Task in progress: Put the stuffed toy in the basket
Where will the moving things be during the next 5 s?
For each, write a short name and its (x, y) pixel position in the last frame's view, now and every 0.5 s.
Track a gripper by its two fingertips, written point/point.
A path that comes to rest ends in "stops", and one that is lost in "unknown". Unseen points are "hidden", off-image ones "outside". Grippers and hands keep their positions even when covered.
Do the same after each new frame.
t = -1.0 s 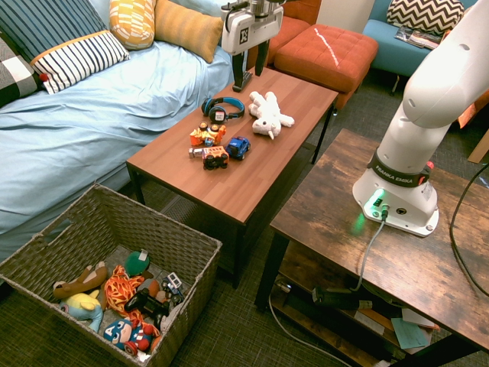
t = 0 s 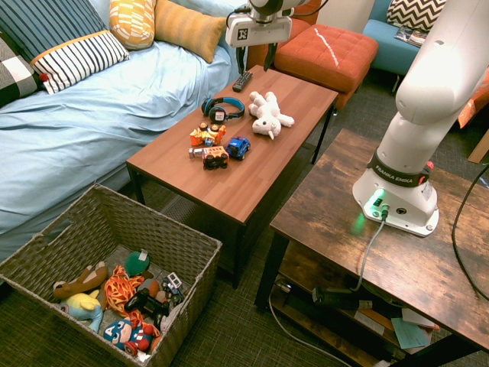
white stuffed unicorn: (268, 115) (268, 115) (268, 115) (268, 115) (267, 115) (266, 114) (265, 110) (255, 88) (226, 68) (177, 67) (129, 109)
gripper: (262, 69)/(241, 73) (273, 85)/(252, 87) (275, 104)/(254, 105) (277, 115)/(257, 117) (276, 119)/(256, 122) (270, 120)/(258, 122) (265, 116)/(261, 117) (256, 90)/(253, 90) (226, 64)/(222, 64) (178, 68)/(174, 69) (130, 112)/(125, 115)

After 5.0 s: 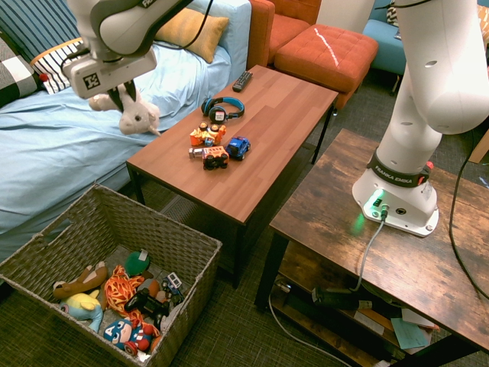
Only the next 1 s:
white stuffed unicorn: (129, 109) (116, 158) (125, 190)
gripper: (130, 112)/(125, 115) (118, 158)/(114, 161) (125, 189)/(122, 192)

